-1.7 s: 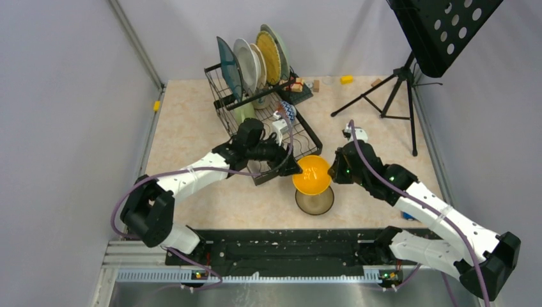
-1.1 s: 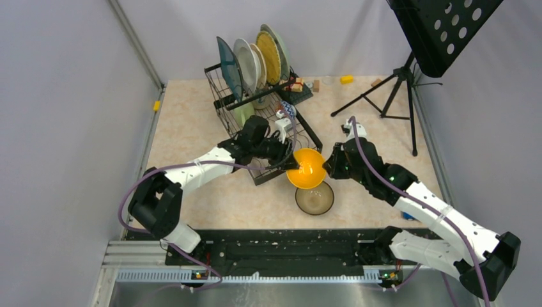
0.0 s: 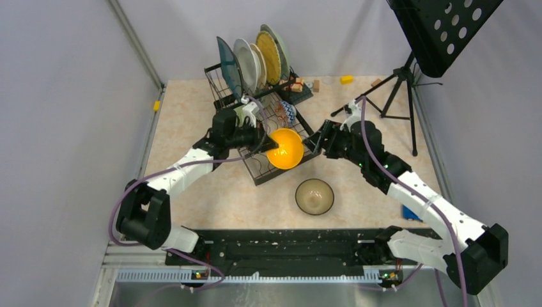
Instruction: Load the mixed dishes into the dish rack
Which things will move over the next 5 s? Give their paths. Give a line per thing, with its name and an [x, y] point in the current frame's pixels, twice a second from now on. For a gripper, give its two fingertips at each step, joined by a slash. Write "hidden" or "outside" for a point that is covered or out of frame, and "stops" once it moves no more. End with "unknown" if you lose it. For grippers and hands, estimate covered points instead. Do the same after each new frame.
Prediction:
orange bowl: [285, 148] [283, 144] [282, 141] [282, 141] [281, 141] [281, 143] [282, 145] [286, 144] [282, 138] [274, 128] [274, 119]
robot's left gripper: [277, 144]/[278, 145] [279, 141]/[279, 141] [279, 137]/[279, 137] [278, 135]/[278, 135] [278, 136]/[278, 136] [275, 135]/[278, 136] [270, 133]/[277, 135] [258, 130]/[270, 132] [241, 134]/[258, 134] [247, 142]/[263, 143] [249, 145]/[264, 146]
robot's right gripper: [304, 141]/[319, 143] [287, 139]/[300, 141] [284, 139]/[293, 139] [284, 139]/[291, 140] [284, 140]/[292, 140] [283, 142]/[291, 142] [285, 143]/[293, 144] [290, 143]/[300, 144] [294, 132]/[297, 132] [288, 129]/[291, 129] [284, 137]/[296, 137]

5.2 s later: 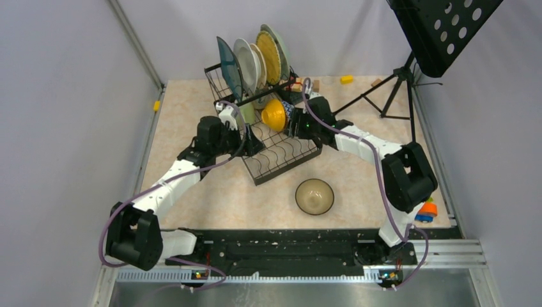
orange bowl: [274, 115] [274, 115] [273, 113] [267, 115] [263, 119] [262, 121] [261, 122] [260, 121] [261, 124] [262, 127] [267, 134]
robot's left gripper: [249, 145]/[264, 146] [249, 146]/[264, 146] [249, 146]/[264, 147] [249, 145]/[264, 146] [247, 144]/[263, 145] [247, 144]/[262, 145] [247, 144]/[262, 145] [246, 145]/[262, 146] [240, 144]/[257, 144] [235, 142]/[252, 141] [245, 140]/[256, 139]
robot's right gripper: [285, 132]/[296, 133] [275, 121]/[285, 124] [274, 122]/[285, 124] [269, 122]/[280, 124] [265, 127]/[278, 130] [262, 127]/[273, 133] [268, 125]/[275, 131] [268, 127]/[272, 130] [270, 130]/[270, 130] [276, 129]/[276, 129] [281, 136]/[282, 136]

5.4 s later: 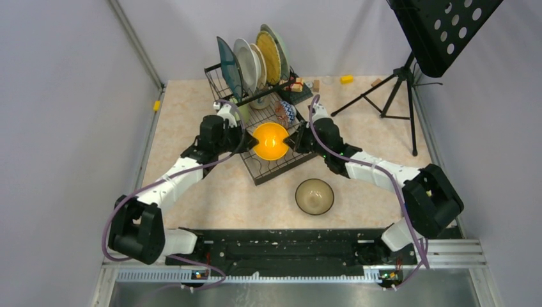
robot's left gripper: [253, 141]/[257, 141] [257, 143]/[257, 143] [263, 132]/[263, 132] [265, 132]/[265, 132] [262, 131]/[265, 133] [259, 135]/[264, 136] [263, 133]/[263, 133] stops
robot's right gripper: [285, 140]/[285, 140] [280, 143]/[289, 143] [276, 140]/[284, 141] [276, 138]/[280, 138] [275, 143]/[281, 143] stops

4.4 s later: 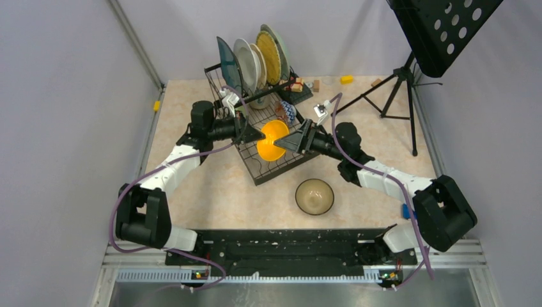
orange bowl: [273, 140] [273, 140] [274, 141] [277, 138] [279, 131] [276, 125] [273, 119] stops
robot's left gripper: [264, 135]/[264, 135] [263, 135]/[264, 135] [261, 133]/[264, 134] [256, 136]/[261, 137] [243, 143]/[249, 143] [237, 144]/[244, 143] stops
robot's right gripper: [274, 142]/[280, 144] [275, 144]/[281, 145] [276, 143]/[283, 144] [277, 139]/[287, 138] [275, 135]/[287, 131] [273, 132]/[284, 126] [268, 126]/[279, 119] [269, 126]/[279, 119] stops

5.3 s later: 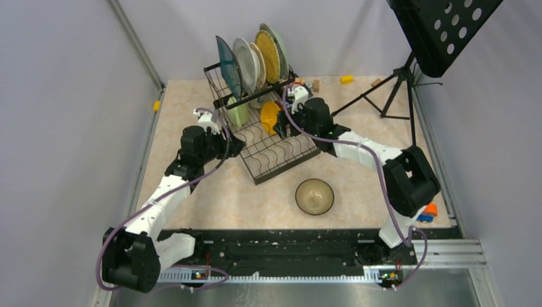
beige bowl with dark rim: [314, 197] [314, 197] [314, 197] [314, 197] [314, 196] [313, 195] [314, 184] [314, 173] [312, 168] [306, 163] [297, 157]
robot's left gripper: [234, 144]/[245, 143] [234, 144]/[246, 143] [239, 144]/[251, 145] [242, 146]/[253, 147] [248, 145]/[259, 148] [271, 159]/[280, 165] [283, 161]/[292, 167] [294, 159]/[303, 166] [293, 159]/[301, 165] [290, 155]/[298, 159] [289, 157]/[291, 158]
robot's right gripper: [274, 127]/[289, 119] [298, 130]/[318, 128] [318, 163]/[331, 167] [312, 175]/[327, 180] [317, 192]/[327, 194] [323, 196]/[325, 196] [324, 186]/[326, 186] [324, 171]/[327, 172] [324, 168]/[326, 168] [319, 160]/[322, 160] [312, 157]/[318, 157]

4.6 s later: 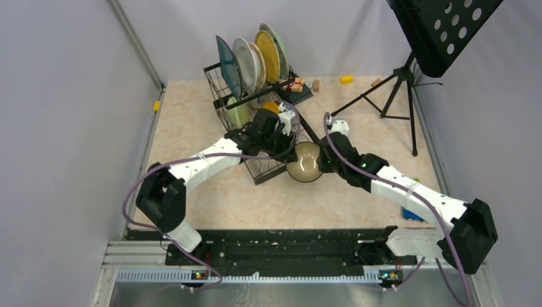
beige bowl with dark rim: [305, 162] [294, 155] [283, 148] [274, 142] [270, 140] stops
robot's left gripper: [290, 156]/[296, 159] [283, 161]/[285, 161] [266, 149]/[268, 149] [267, 140]/[268, 141] stops
robot's right gripper: [319, 160]/[322, 160] [305, 152]/[316, 152] [298, 144]/[313, 148] [286, 143]/[295, 145] [280, 141]/[286, 141] [280, 141]/[287, 142] [279, 141]/[284, 141] [278, 140]/[285, 139] stops

